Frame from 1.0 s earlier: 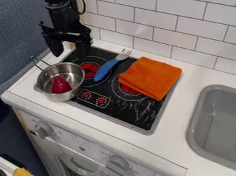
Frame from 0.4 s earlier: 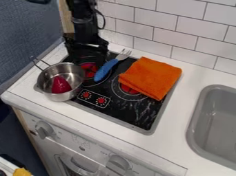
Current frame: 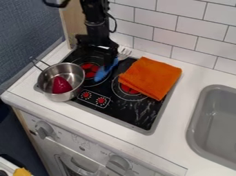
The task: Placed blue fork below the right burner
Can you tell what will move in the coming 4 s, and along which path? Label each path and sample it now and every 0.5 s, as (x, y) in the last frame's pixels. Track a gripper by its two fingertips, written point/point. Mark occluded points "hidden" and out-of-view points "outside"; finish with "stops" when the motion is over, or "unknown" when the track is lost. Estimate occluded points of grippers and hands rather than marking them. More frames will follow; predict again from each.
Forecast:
blue-handled fork: (111, 65) (111, 65) (110, 64) (107, 62) (111, 44) (109, 73) (107, 102) (107, 113) (108, 112)
black robot gripper: (84, 61)/(107, 70) (90, 64)/(112, 72) (97, 69)/(108, 73) (94, 66)/(106, 71) (98, 49)/(112, 51) (96, 78)/(109, 82) (93, 108)/(107, 112) (90, 116)/(109, 123) (86, 111)/(115, 122)

